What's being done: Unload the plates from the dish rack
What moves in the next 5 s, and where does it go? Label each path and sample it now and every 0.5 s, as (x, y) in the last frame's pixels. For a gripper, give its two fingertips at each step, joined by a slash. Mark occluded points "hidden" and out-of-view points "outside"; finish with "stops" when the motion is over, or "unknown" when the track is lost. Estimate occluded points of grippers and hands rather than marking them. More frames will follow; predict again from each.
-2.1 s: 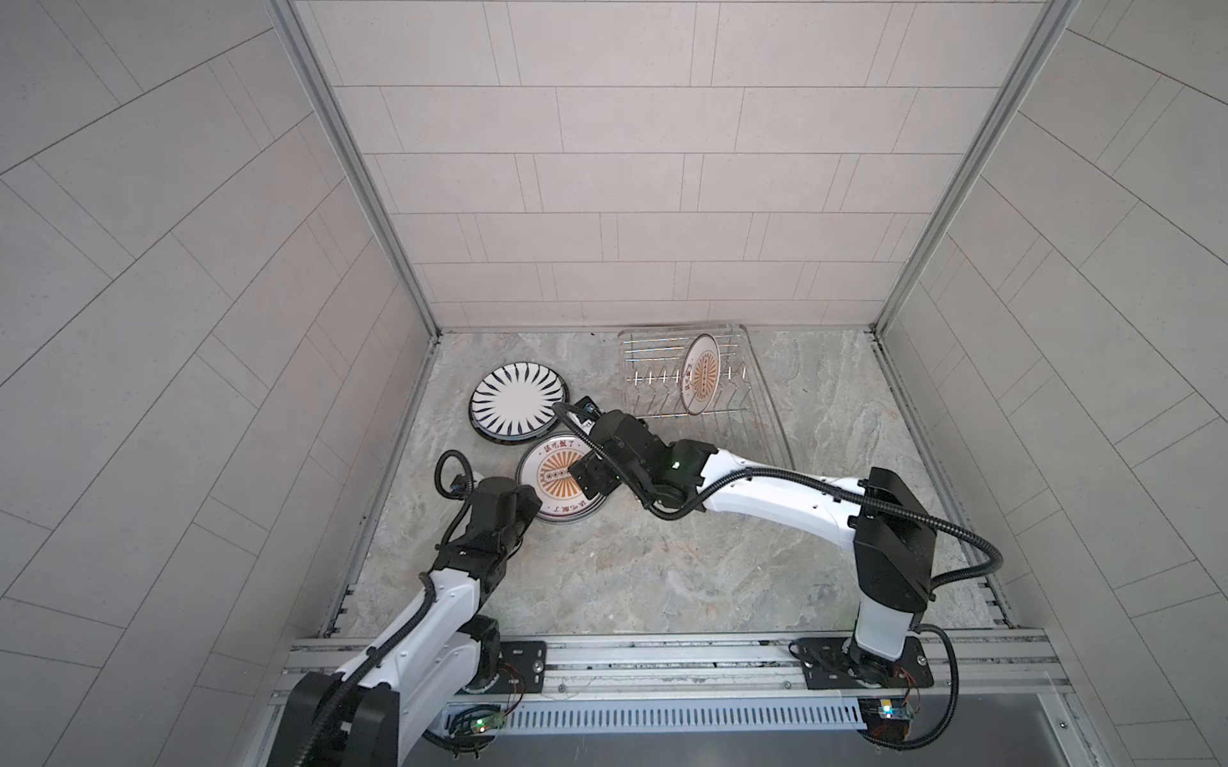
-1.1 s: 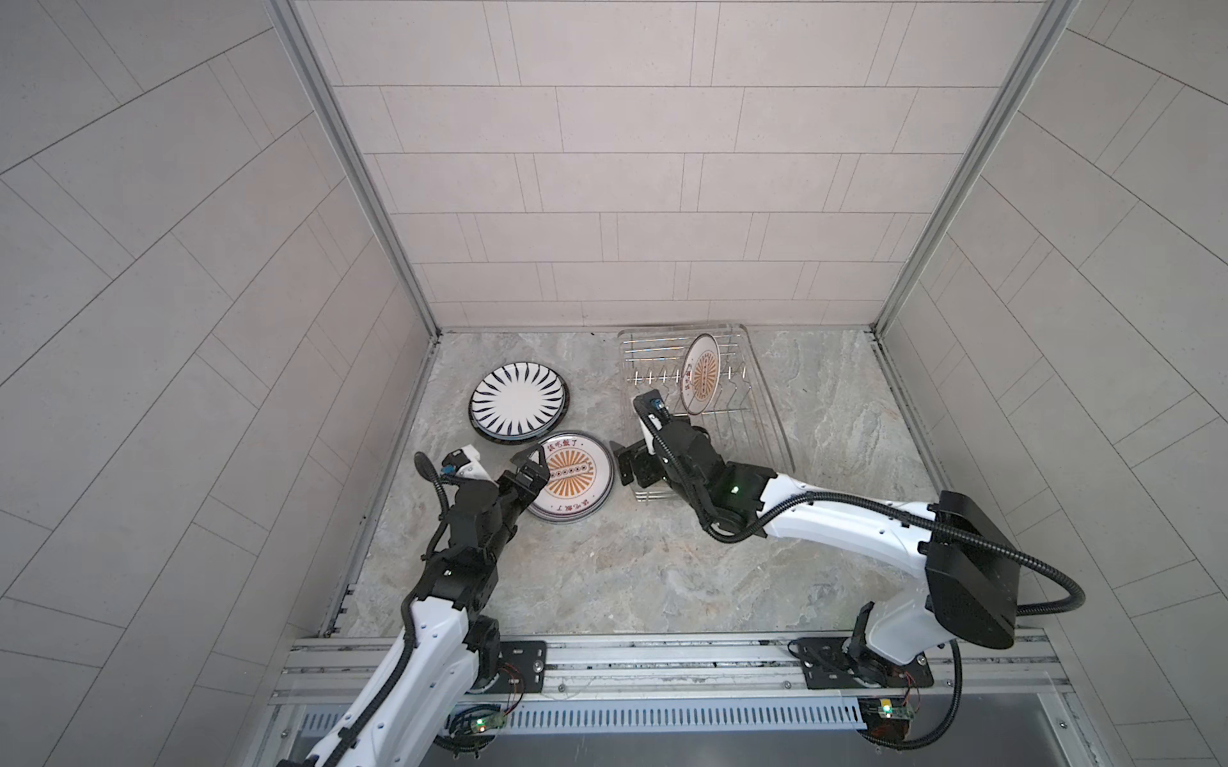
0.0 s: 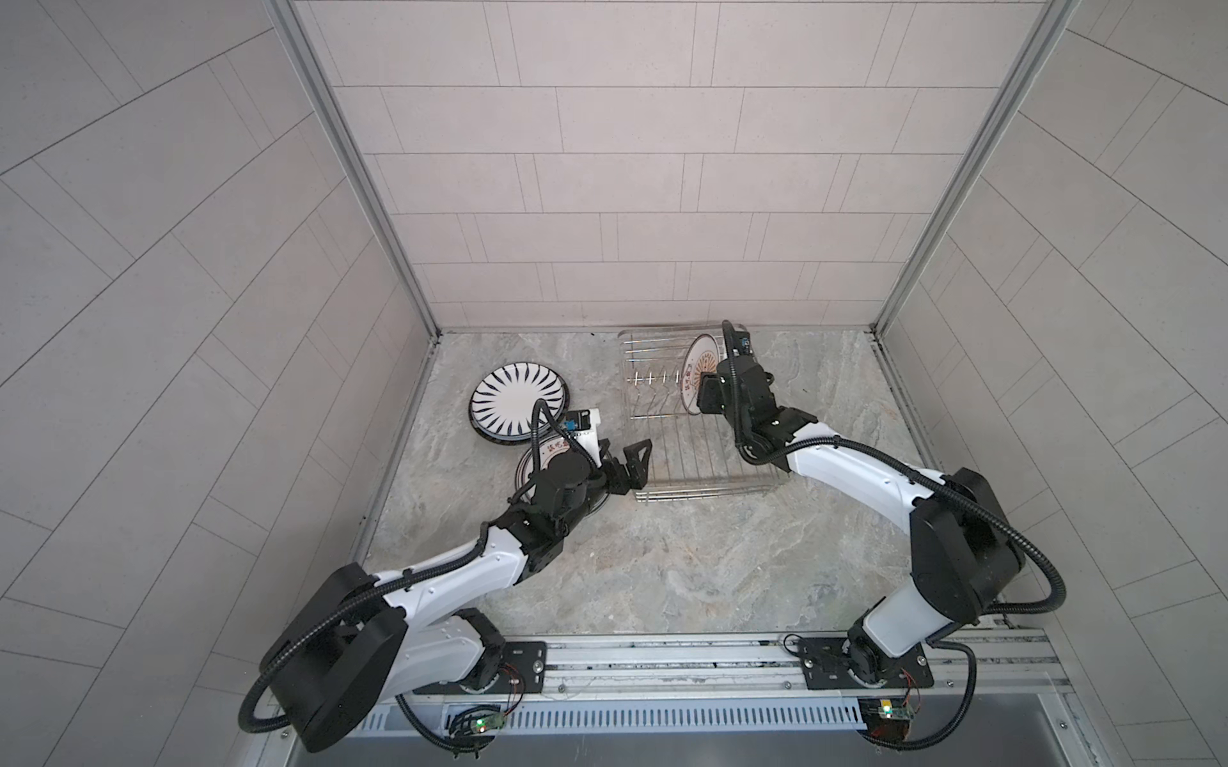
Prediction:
white plate with orange sunburst pattern: (700, 374) (700, 374) (700, 374) (701, 374) (707, 369) (728, 371) (728, 393) (697, 437) (684, 464) (680, 473) (675, 474)
left gripper: (649, 441)/(627, 453) (655, 436)/(632, 448) (656, 431)/(635, 443) (654, 431)/(632, 443) (649, 430)/(629, 441) (648, 440)/(619, 440) (651, 454)/(616, 443) (657, 468)/(627, 454) (654, 478)/(631, 468) (653, 481)/(643, 477) (649, 481)/(645, 479)
right gripper: (702, 376)/(700, 408) (704, 366)/(701, 398) (702, 364)/(696, 397) (698, 366)/(695, 393) (703, 372)/(701, 383) (739, 374)/(739, 383) (753, 393)/(755, 401) (725, 432)/(727, 439) (712, 456)/(714, 462) (709, 465)/(711, 471) (704, 462)/(706, 468)

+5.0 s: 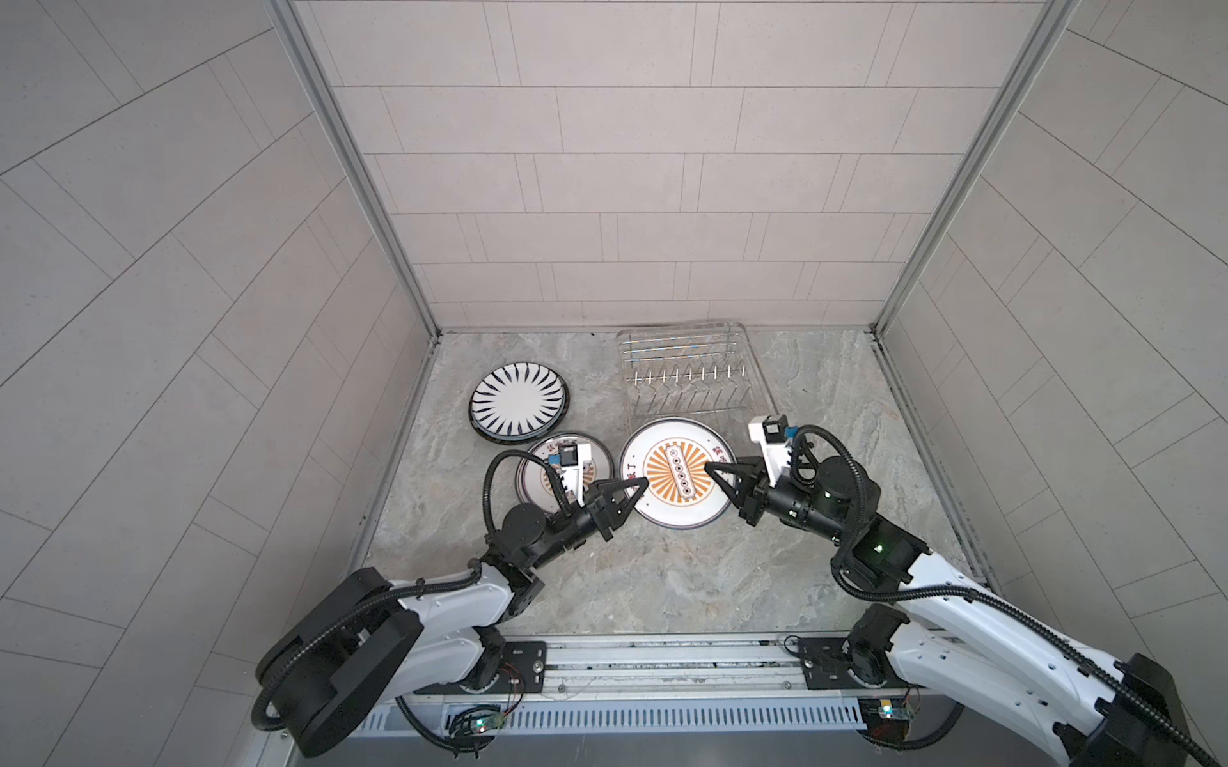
white plate with orange sunburst pattern: (675, 474) (666, 464) (624, 444) (574, 430) (562, 441) (561, 460) (562, 469) stops
left gripper: (649, 481)/(645, 479) (637, 475)/(634, 473) (598, 461)/(594, 463) (558, 452)/(554, 454) (546, 462)/(544, 466) (545, 477)/(543, 481) (545, 483)/(543, 487) (547, 479)/(545, 492) stops
right gripper: (704, 462)/(706, 468) (688, 480)/(719, 458) (680, 476)/(715, 447) (636, 458)/(674, 433) (583, 467)/(615, 459) (566, 470)/(597, 469) (568, 470)/(599, 474) stops

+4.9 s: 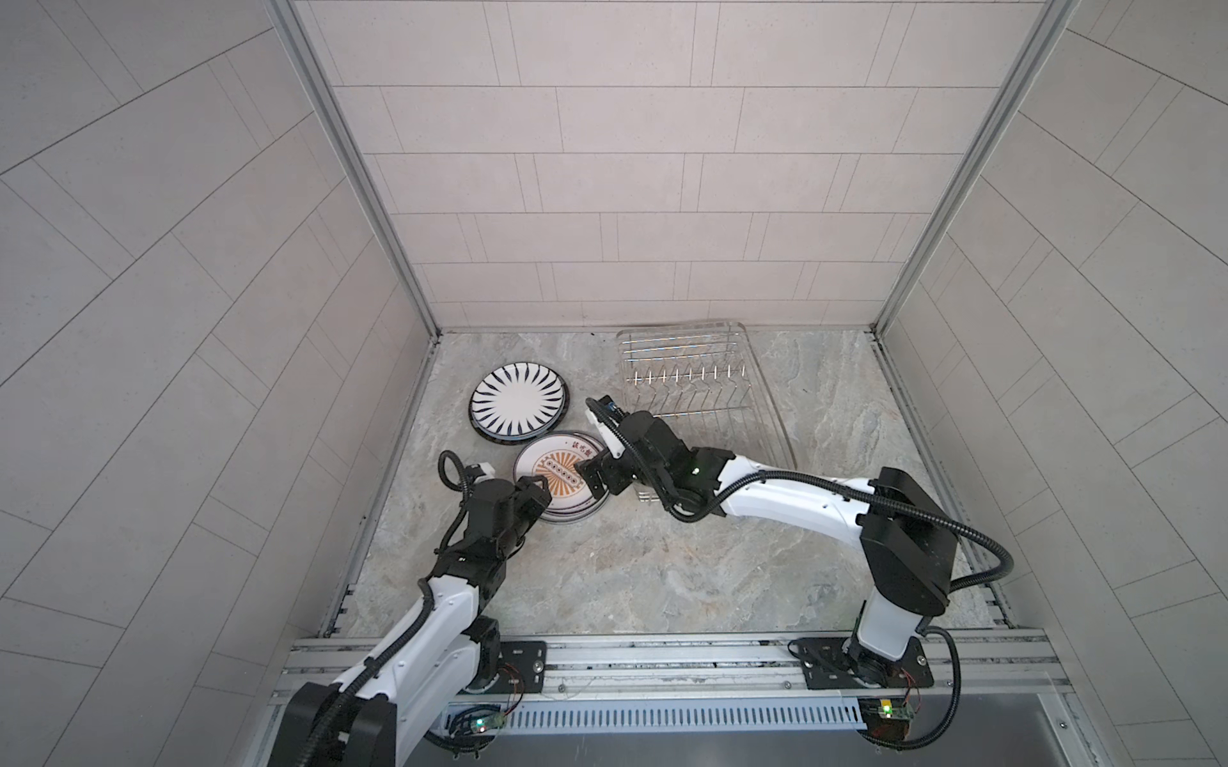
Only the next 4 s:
left gripper: (545, 476)/(545, 499) (549, 479)/(547, 502) (539, 487)/(545, 508) (535, 469)/(537, 494) (529, 445)/(528, 474) (513, 412)/(500, 443) (487, 439)/(428, 460) (510, 447)/(447, 462) (520, 426)/(460, 441)
right gripper: (574, 464)/(601, 476) (581, 458)/(602, 479) (579, 458)/(601, 481) (584, 451)/(606, 479) (616, 428)/(635, 463) (746, 371)/(749, 413) (823, 433)/(819, 462) (808, 433)/(806, 462) (796, 435)/(800, 466)

